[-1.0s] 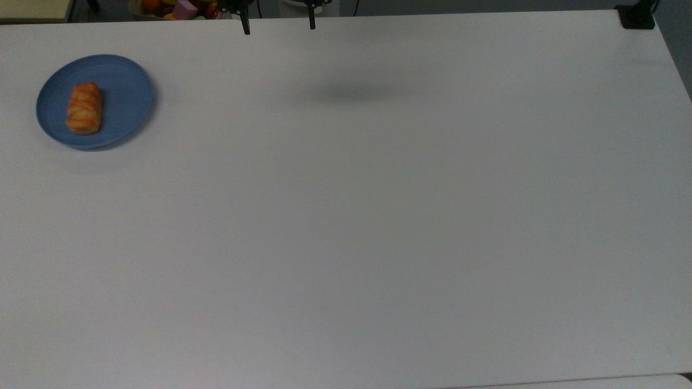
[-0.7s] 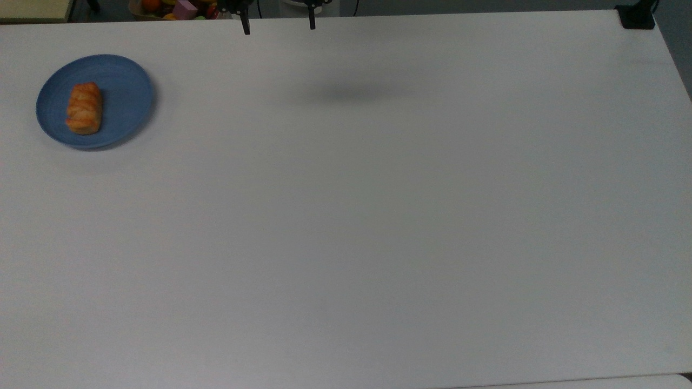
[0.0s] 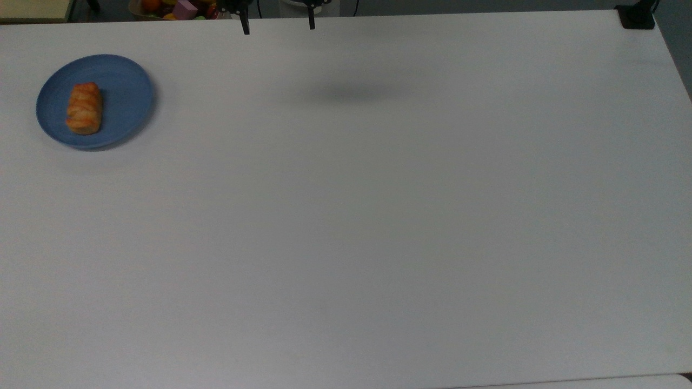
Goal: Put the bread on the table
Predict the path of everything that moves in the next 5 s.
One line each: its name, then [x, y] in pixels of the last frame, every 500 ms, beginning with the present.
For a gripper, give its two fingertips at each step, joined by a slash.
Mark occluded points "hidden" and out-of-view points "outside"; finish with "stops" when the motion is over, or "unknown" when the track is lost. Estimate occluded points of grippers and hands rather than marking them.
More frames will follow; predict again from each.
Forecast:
golden bread pastry: [84, 108] [84, 108] [84, 108] [84, 108] [84, 108] [84, 108] [84, 108] [84, 108] [82, 108] [79, 107] [81, 85]
black robot gripper: [247, 33]/[313, 28] [230, 26]/[299, 23] [188, 8]/[257, 8] [98, 26]/[163, 23] [44, 49]/[104, 46] [49, 92]/[102, 90] [56, 105]/[107, 104] [61, 110]/[107, 110] [68, 107]/[97, 107] [68, 106]/[94, 106] [67, 82]/[95, 82]

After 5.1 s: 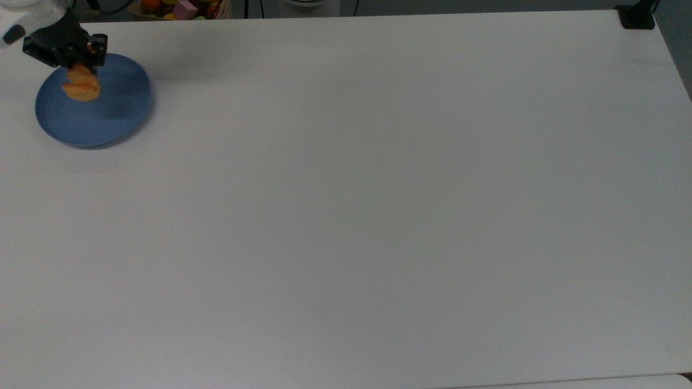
golden bread pastry: [81, 78] [165, 24] [311, 4] [408, 3] [460, 41] [474, 71] stops
black robot gripper: [67, 73]/[95, 73] [149, 18]/[177, 15] outside outside [456, 53]/[478, 45] [462, 76]/[484, 68] [460, 82]/[486, 73] [452, 83]/[491, 72] [442, 63]/[485, 54] [391, 23]/[443, 21] [305, 5]/[366, 4]

